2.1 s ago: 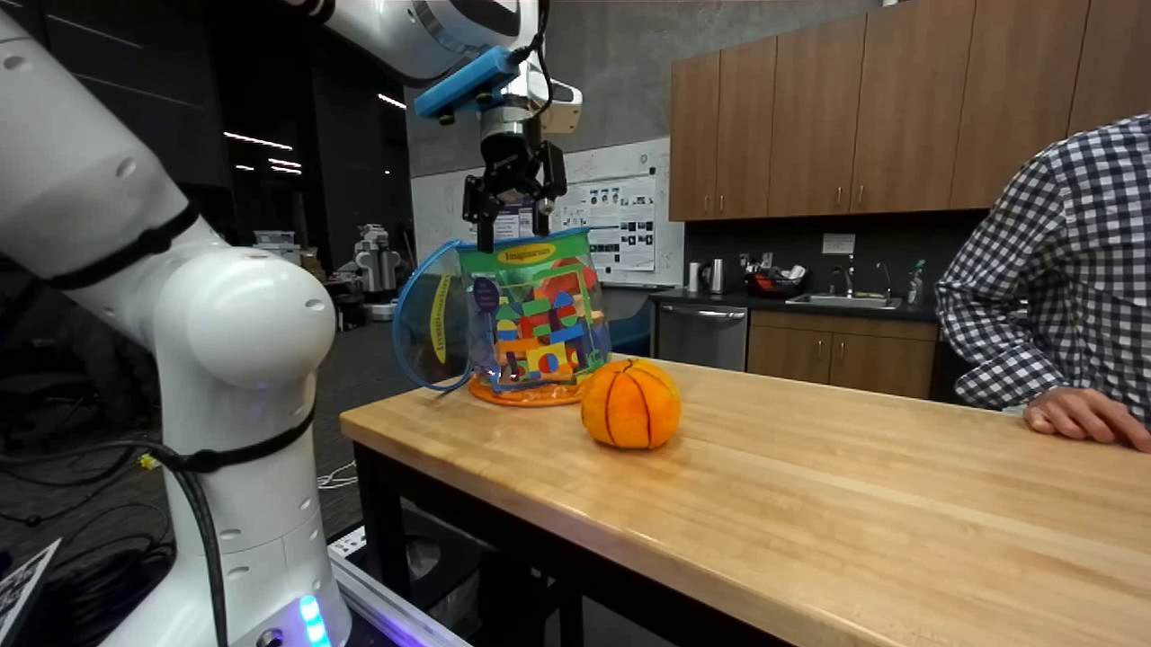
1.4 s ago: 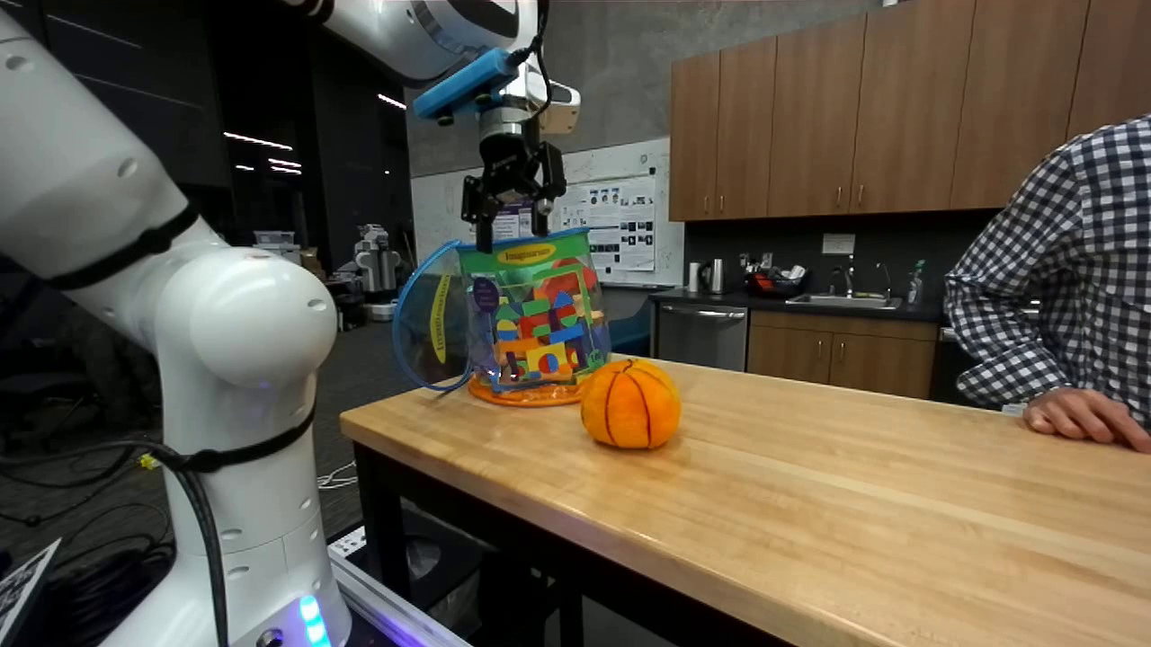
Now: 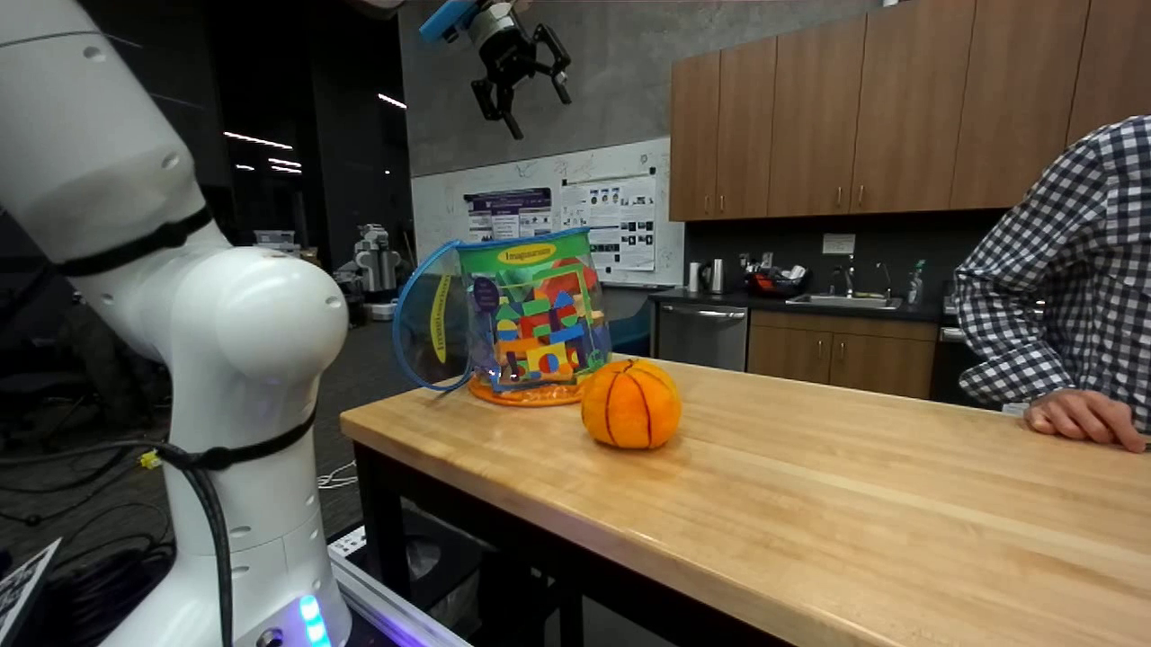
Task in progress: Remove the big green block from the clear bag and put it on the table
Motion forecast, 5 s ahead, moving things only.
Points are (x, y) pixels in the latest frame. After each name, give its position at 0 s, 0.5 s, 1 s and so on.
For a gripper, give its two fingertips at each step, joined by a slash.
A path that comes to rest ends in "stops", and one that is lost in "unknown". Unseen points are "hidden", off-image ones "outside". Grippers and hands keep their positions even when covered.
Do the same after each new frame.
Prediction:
gripper: (568, 108)/(523, 140) (560, 112)/(518, 140) (551, 138)/(511, 160) (552, 169)/(513, 187) (548, 203)/(508, 215) (541, 231)/(502, 239) (536, 236)/(505, 239) (555, 233)/(533, 248) (549, 228)/(529, 243) (548, 212)/(528, 230) (531, 223)/(511, 237)

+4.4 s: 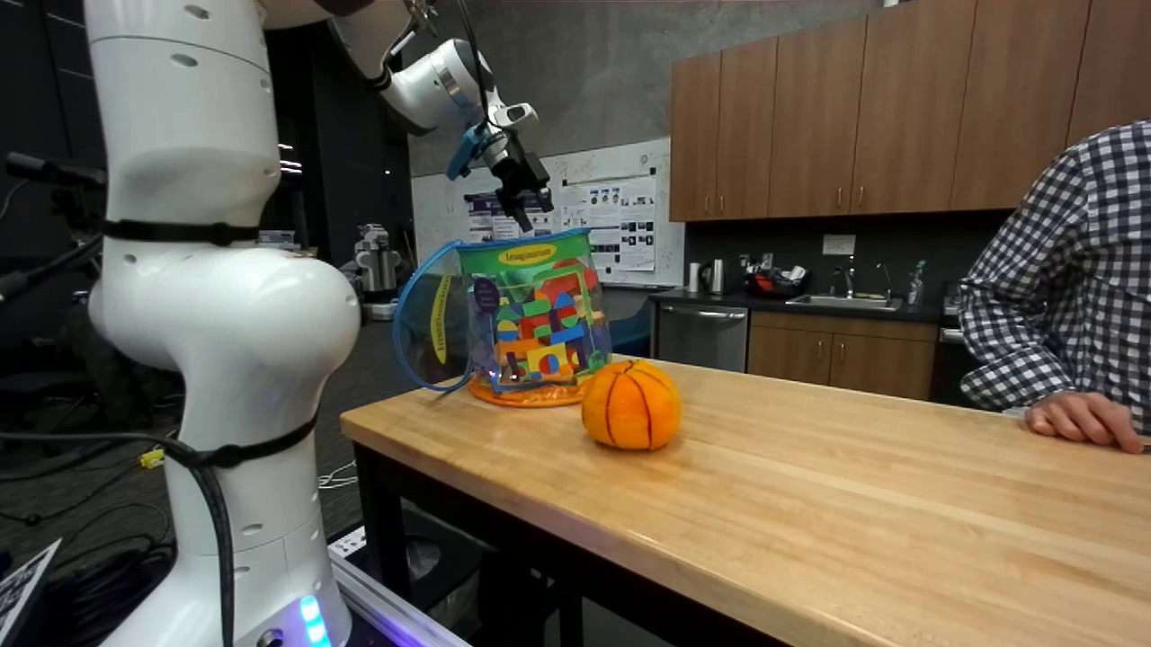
big green arch block: (534, 275) (534, 275) (535, 275) (535, 275) (536, 275) (538, 270) (541, 251) (554, 214) (579, 197) (591, 199) (601, 226)
gripper: (550, 212)/(530, 230) (531, 224)/(511, 238) (535, 233)/(516, 246) (548, 255)/(529, 270) (557, 253)/(543, 268) (554, 261)/(547, 269) (556, 236)/(546, 244) (566, 200)/(554, 208) (601, 180)/(586, 189) (611, 186)/(595, 194) (622, 214)/(606, 221)

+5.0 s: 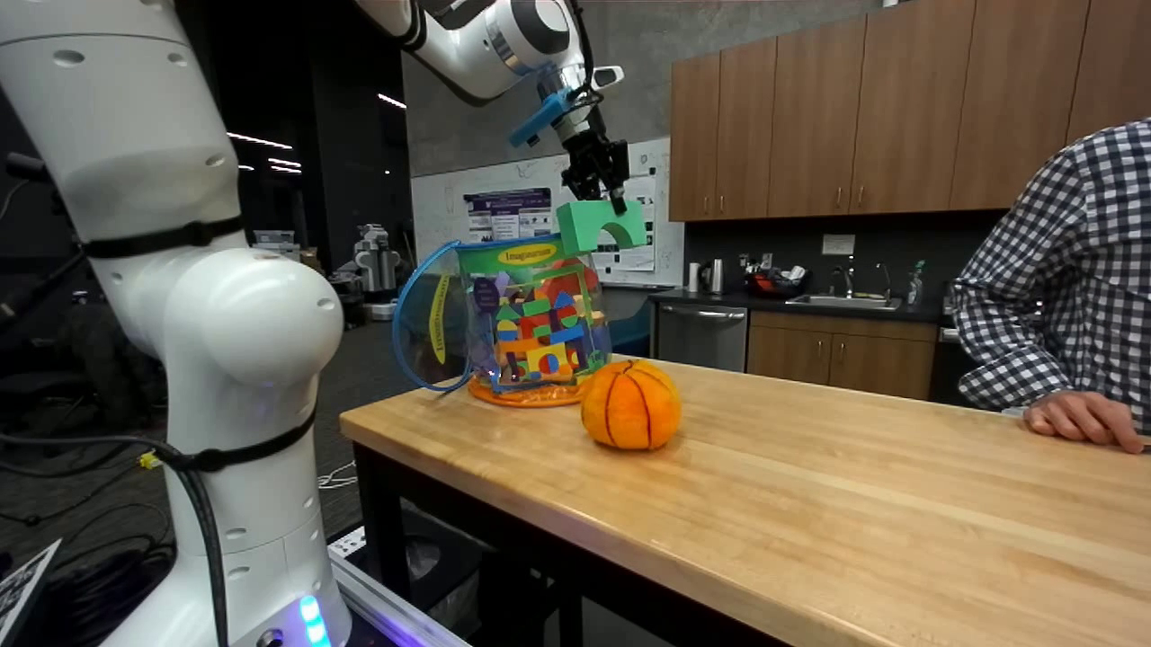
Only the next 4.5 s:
big green arch block: (601, 226) (610, 257) (640, 282) (682, 284) (688, 306) (691, 330) (689, 349) (695, 366) (712, 378) (723, 385)
gripper: (622, 214)/(606, 221) (627, 247)/(611, 250) (660, 269)/(642, 271) (705, 269)/(683, 272) (713, 292)/(691, 293) (712, 318)/(690, 318) (710, 340)/(688, 339) (714, 362)/(692, 359) (735, 369)/(713, 366) (755, 356)/(721, 354)

